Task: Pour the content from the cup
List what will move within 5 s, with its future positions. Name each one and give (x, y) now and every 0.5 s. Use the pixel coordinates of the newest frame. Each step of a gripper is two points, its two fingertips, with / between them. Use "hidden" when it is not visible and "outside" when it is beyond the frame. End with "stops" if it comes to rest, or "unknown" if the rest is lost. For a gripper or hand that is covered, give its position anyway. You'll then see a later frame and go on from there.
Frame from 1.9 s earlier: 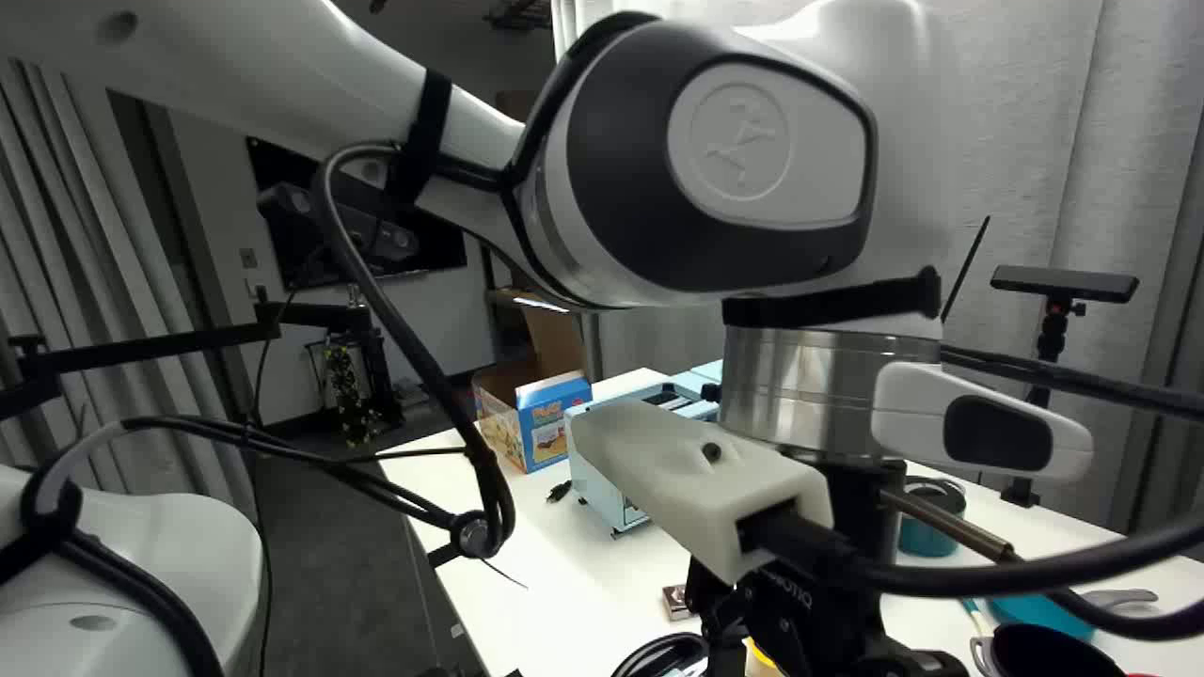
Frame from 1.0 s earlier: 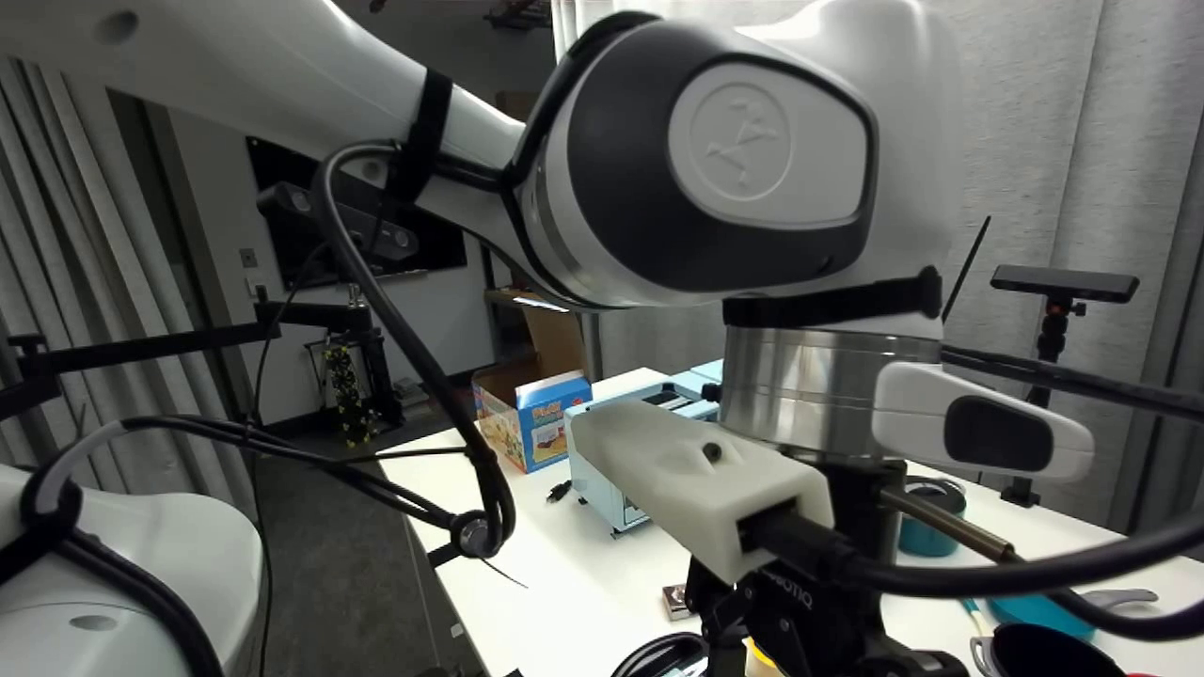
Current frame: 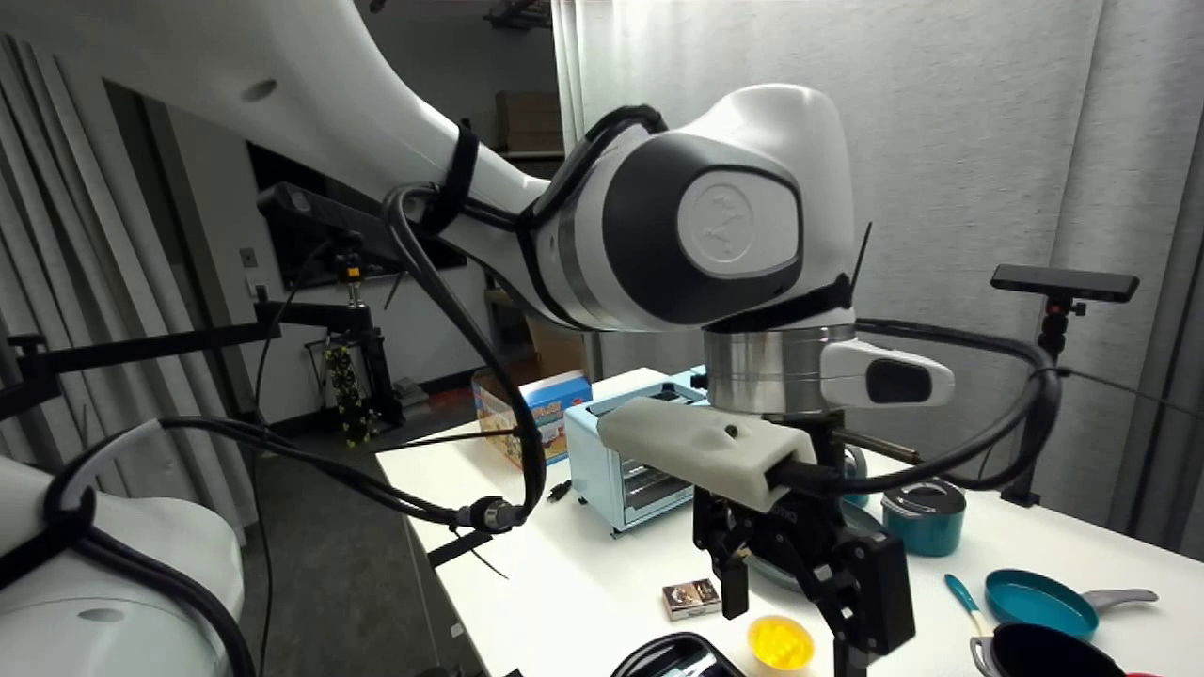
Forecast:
gripper: outside/(745, 621) (791, 587)/(706, 552) (773, 552)/(694, 528) (782, 562)/(702, 536) (764, 562)/(692, 538) (735, 572)/(674, 541) (738, 543)/(691, 507) (754, 535)/(711, 498) (767, 564)/(725, 522) (777, 604)/(737, 557) (766, 601)/(728, 556)

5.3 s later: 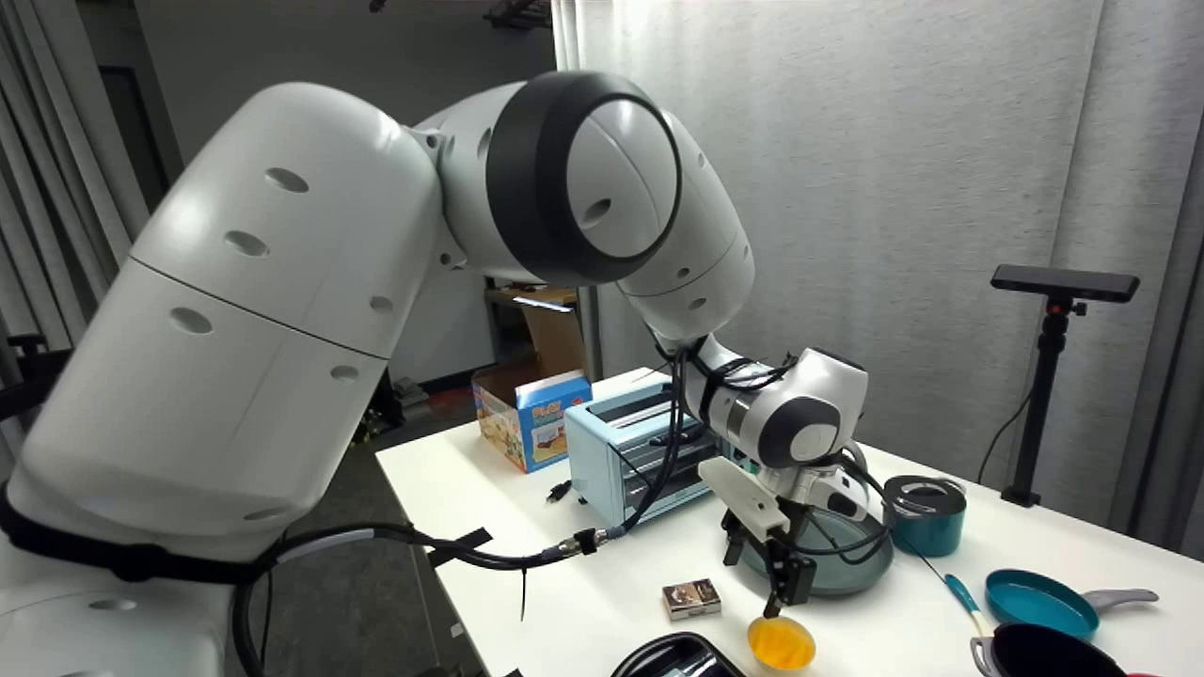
yellow food pieces: (779, 645) (779, 645) (779, 645) (771, 637) (760, 624) (761, 626) (766, 638) stops
gripper: (770, 615)/(732, 568) (773, 628)/(736, 579) (773, 633)/(736, 584) (769, 635)/(741, 598) (761, 624)/(756, 616) (767, 627)/(757, 610) (787, 614)/(756, 569) (783, 625)/(748, 573) (768, 630)/(732, 579) (756, 622)/(719, 574) (754, 619)/(714, 574)

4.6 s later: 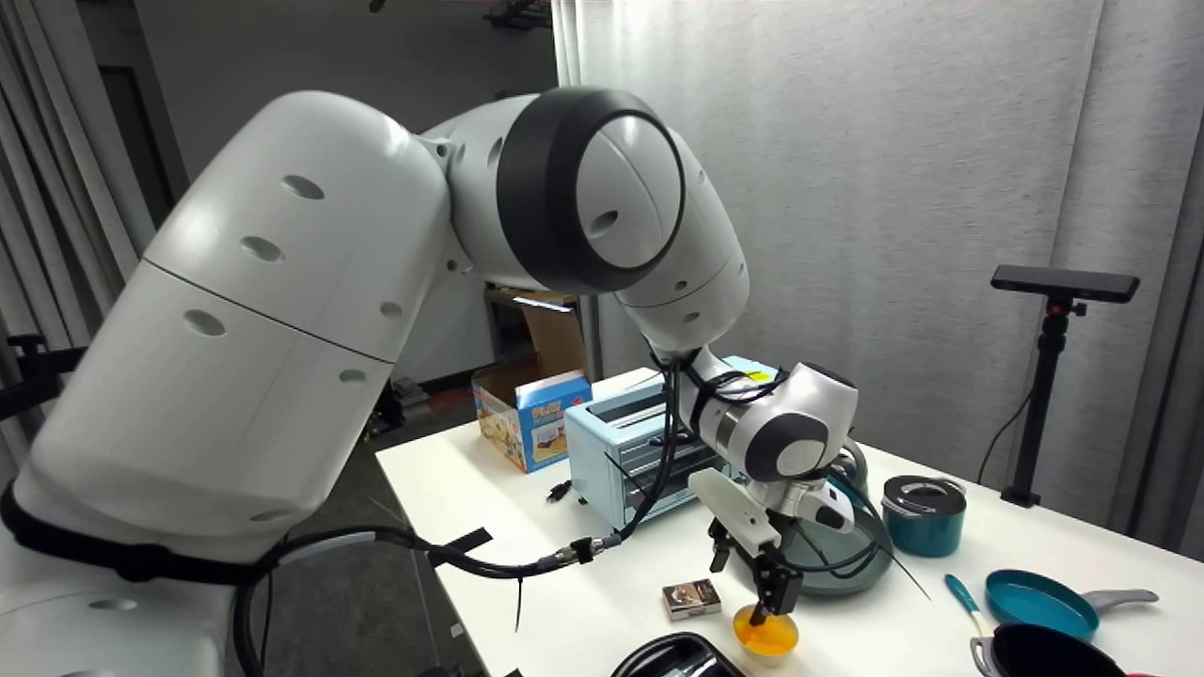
small pale yellow cup: (766, 636) (766, 636) (766, 636) (765, 635) (763, 634) (768, 637) (770, 634) (772, 631) (776, 628) (793, 625) (813, 609)
yellow food pieces: (766, 638) (766, 638) (766, 638) (765, 637) (763, 636) (768, 639) (770, 637) (772, 634) (776, 632) (793, 629) (813, 613)
gripper: (756, 622)/(718, 575) (753, 615)/(711, 572) (747, 609)/(704, 568) (742, 621)/(700, 578) (740, 629)/(699, 585) (749, 628)/(708, 583) (755, 629)/(723, 591) (749, 620)/(740, 609) (757, 607)/(755, 605) (773, 607)/(771, 606) (789, 591)/(787, 590)

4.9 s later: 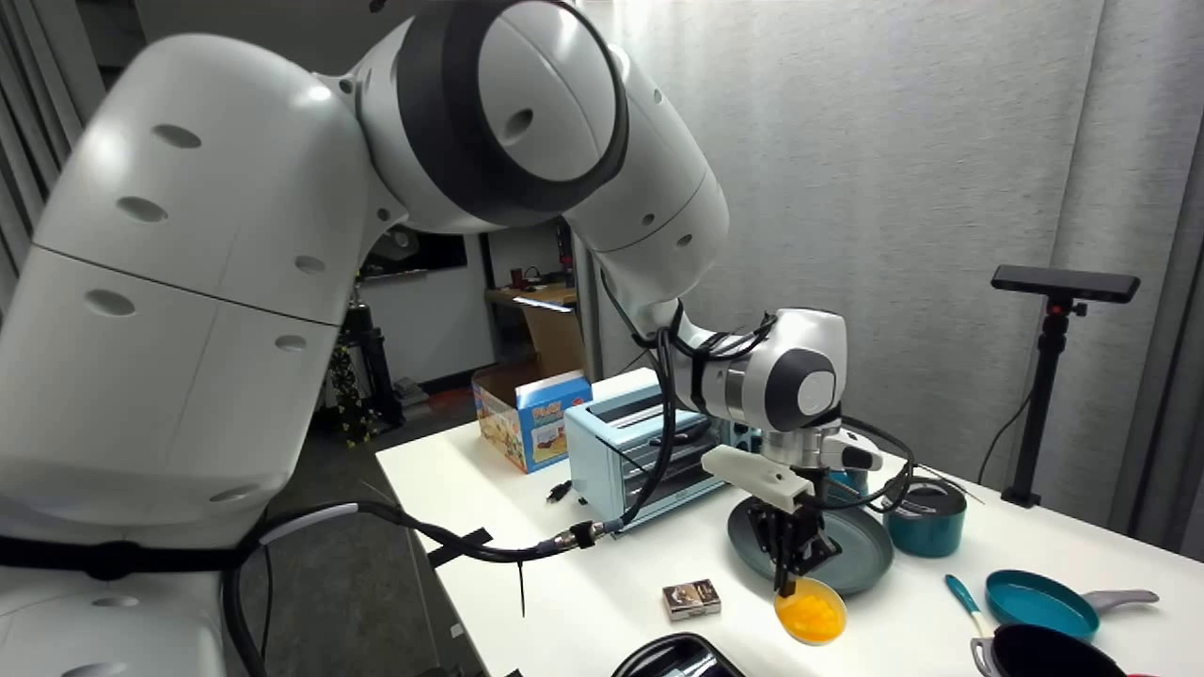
small pale yellow cup: (811, 611) (830, 595) (821, 584) (849, 609) (873, 631) (873, 640) (864, 649) (874, 656) stops
yellow food pieces: (811, 615) (830, 599) (821, 588) (849, 612) (873, 634) (873, 644) (864, 652) (873, 658) stops
gripper: (787, 594)/(785, 593) (808, 579)/(807, 577) (798, 563)/(797, 561) (810, 569)/(808, 568) (857, 611)/(855, 609) (853, 611)/(851, 609) (838, 627)/(836, 625) (852, 628)/(851, 625) (871, 630)/(869, 627) stops

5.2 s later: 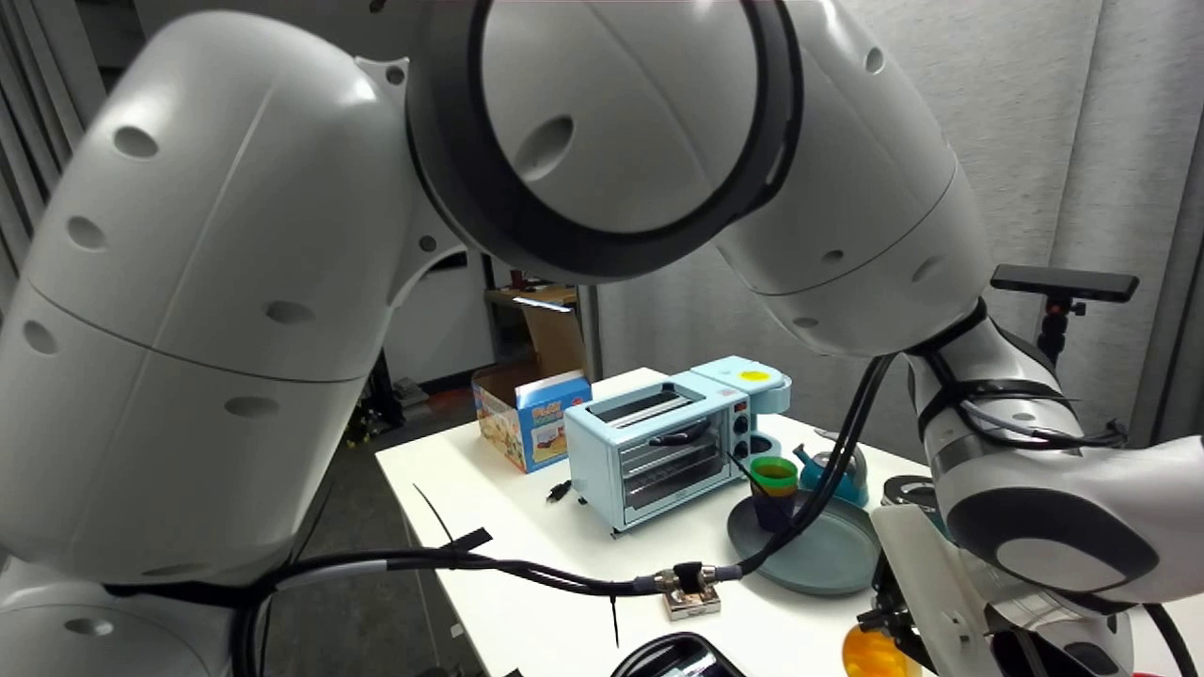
small pale yellow cup: (880, 660) (874, 654) (869, 651) (864, 642) (864, 634) (856, 613) (857, 602) (863, 607) (874, 619) (890, 637) hidden
yellow food pieces: (879, 662) (874, 658) (867, 654) (864, 647) (864, 641) (856, 620) (857, 608) (863, 613) (873, 625) (889, 646) hidden
gripper: (866, 633)/(866, 630) (863, 626)/(862, 623) (859, 621)/(858, 618) (855, 614)/(855, 612) (856, 605)/(856, 602) (854, 588)/(854, 586) (854, 575)/(854, 572) (863, 586)/(863, 584) (865, 589)/(865, 586) (871, 596)/(871, 593) (927, 657)/(926, 654)

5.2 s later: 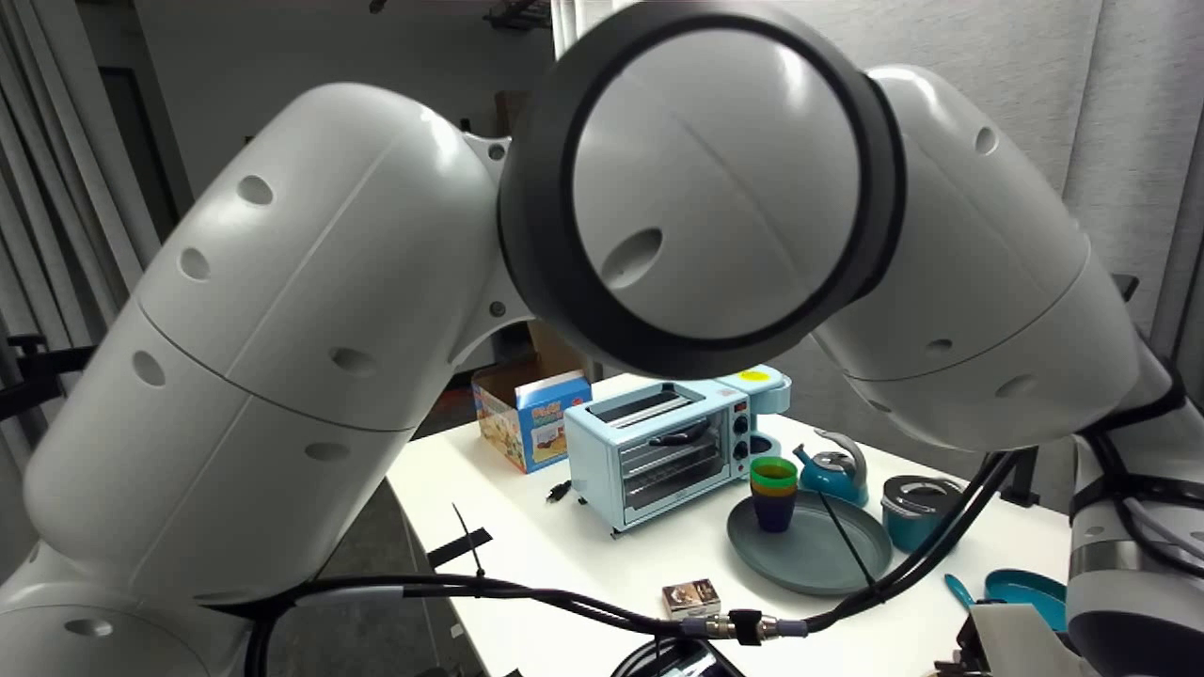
small pale yellow cup: hidden (947, 638) (915, 567) (870, 550) (846, 572) (835, 612) (825, 617) (815, 623) (799, 636) stops
yellow food pieces: hidden hidden (922, 583) (880, 566) (855, 584) (844, 623) (834, 628) (823, 635) (805, 647) stops
gripper: outside/(941, 675) (931, 603)/(930, 600) (897, 538)/(895, 536) (836, 526)/(834, 525) (817, 564)/(815, 564) (807, 602)/(805, 601) (798, 610)/(796, 610) (789, 612)/(787, 612) (772, 627)/(755, 624) (775, 629)/(722, 617) (792, 605)/(727, 588)

